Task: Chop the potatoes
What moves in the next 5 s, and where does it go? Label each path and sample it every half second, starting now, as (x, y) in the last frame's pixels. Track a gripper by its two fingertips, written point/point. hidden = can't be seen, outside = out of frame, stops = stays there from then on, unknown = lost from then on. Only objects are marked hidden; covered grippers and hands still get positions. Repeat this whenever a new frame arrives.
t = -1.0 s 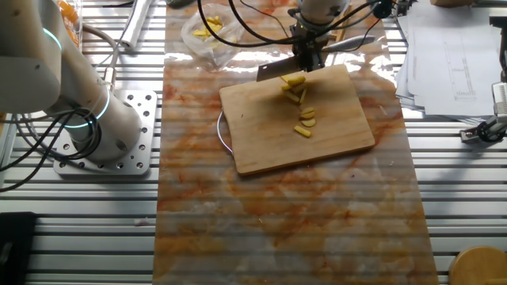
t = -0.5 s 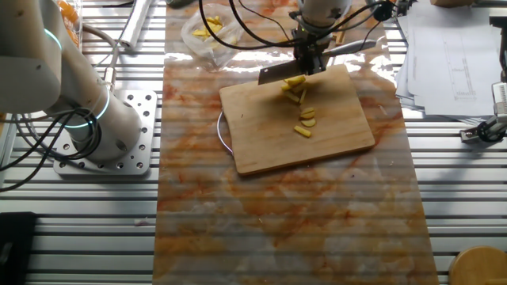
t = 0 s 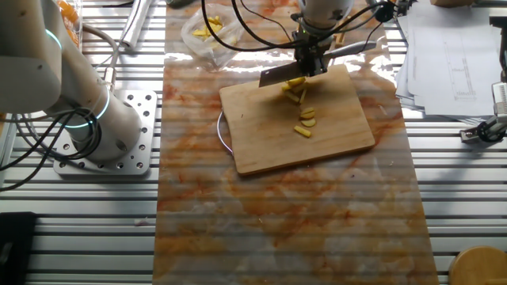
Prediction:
cleaver with steel handle: (313, 64) (315, 70) (314, 65) (315, 66) (323, 47) (339, 19) (341, 5) (343, 2) (344, 8) (341, 18) (339, 24)
gripper: (302, 76)/(302, 76) (304, 82)/(304, 82) (305, 79)/(305, 79) (304, 75)/(304, 76) (309, 60)/(309, 60) (329, 22)/(329, 22) (331, 5)/(331, 5) (329, 11)/(329, 12) (331, 20)/(331, 20) (328, 31)/(328, 31) (326, 36)/(326, 36)

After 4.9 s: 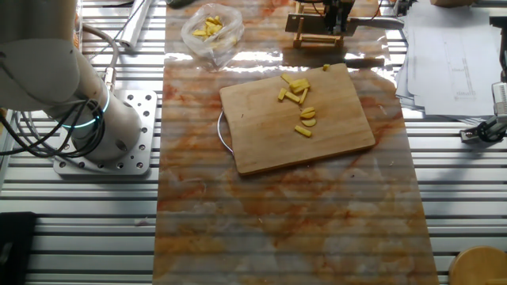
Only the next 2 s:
gripper: (326, 35)/(326, 35) (325, 32)/(325, 36) (318, 13)/(319, 26) (320, 23)/(321, 31) (309, 60)/(309, 60)

